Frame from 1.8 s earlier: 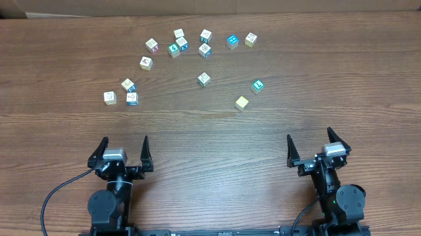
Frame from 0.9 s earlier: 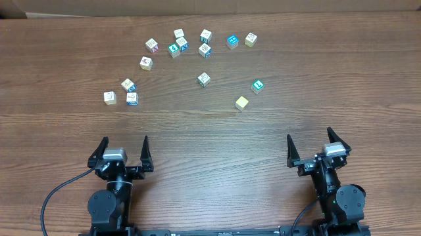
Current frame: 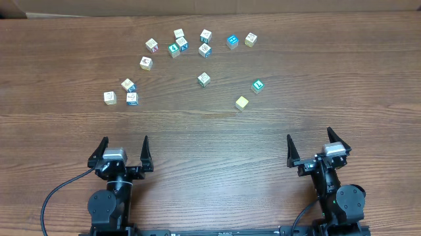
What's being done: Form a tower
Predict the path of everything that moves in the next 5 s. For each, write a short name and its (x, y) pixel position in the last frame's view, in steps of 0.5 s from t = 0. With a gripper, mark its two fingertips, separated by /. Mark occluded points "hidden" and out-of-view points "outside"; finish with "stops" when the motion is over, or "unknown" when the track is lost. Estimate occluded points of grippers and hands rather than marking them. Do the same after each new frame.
robot's left gripper: (109, 138)/(144, 137) (109, 138)/(144, 137) (109, 138)/(144, 137) (109, 138)/(144, 137) (109, 138)/(144, 137) (109, 138)/(144, 137) (109, 138)/(144, 137) (109, 138)/(144, 137) (109, 138)/(144, 137) (108, 137)/(144, 136) (93, 132)/(134, 131)

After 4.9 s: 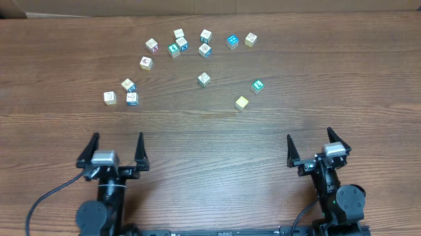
robot's left gripper: (99, 133)/(138, 133) (60, 107)/(113, 107) (41, 25)/(100, 28) (69, 5)/(118, 7) (87, 12)/(129, 13) (68, 37)/(107, 28) (60, 63)/(96, 50) (45, 69)/(80, 53) stops

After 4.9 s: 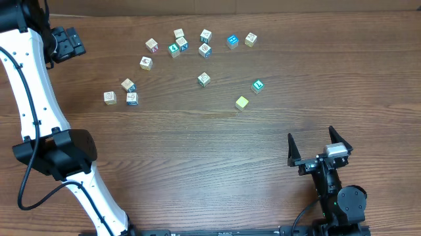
robot's right gripper: (292, 134)/(329, 127) (287, 137)/(321, 130) (307, 126)/(343, 120) (286, 88)/(321, 82) (250, 53)/(281, 50) (198, 47)/(225, 34) (193, 55)/(210, 48) (235, 86)/(254, 85) (232, 102)/(250, 97) (236, 104)/(247, 100) (237, 103)/(246, 101)

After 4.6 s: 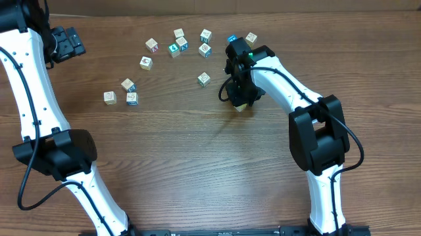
robot's right gripper: (237, 104)/(245, 101) (237, 104)/(246, 101) (236, 104)/(247, 101) (227, 107)/(254, 100) (237, 106)/(246, 104) (231, 105)/(237, 105) (177, 115)/(184, 114) (159, 116)/(165, 115) (162, 117)/(168, 116) (162, 120)/(168, 119) (166, 118)/(172, 117)

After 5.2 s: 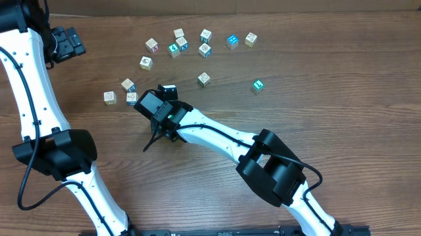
robot's right gripper: (166, 120)/(172, 119) (161, 122)/(175, 120) (160, 119)/(175, 118) (161, 118)/(173, 117) (163, 119)/(173, 118) (165, 120)/(173, 119) (158, 117)/(176, 112) (167, 99)/(186, 93) (156, 113)/(175, 103) (161, 115)/(172, 109) (158, 122)/(168, 120)

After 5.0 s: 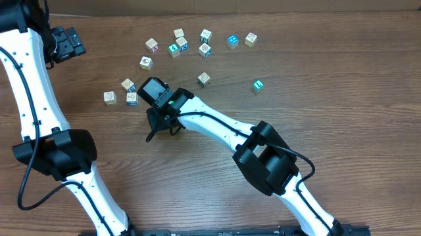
robot's right gripper: (158, 122)/(168, 120) (155, 116)/(170, 113) (199, 88)/(215, 87) (245, 77)/(264, 75) (256, 83)/(275, 81) (254, 82)/(274, 80) (254, 87)/(269, 84) (256, 87)/(267, 84) (256, 87)/(267, 84) (256, 87)/(266, 84) (257, 87)/(264, 87)

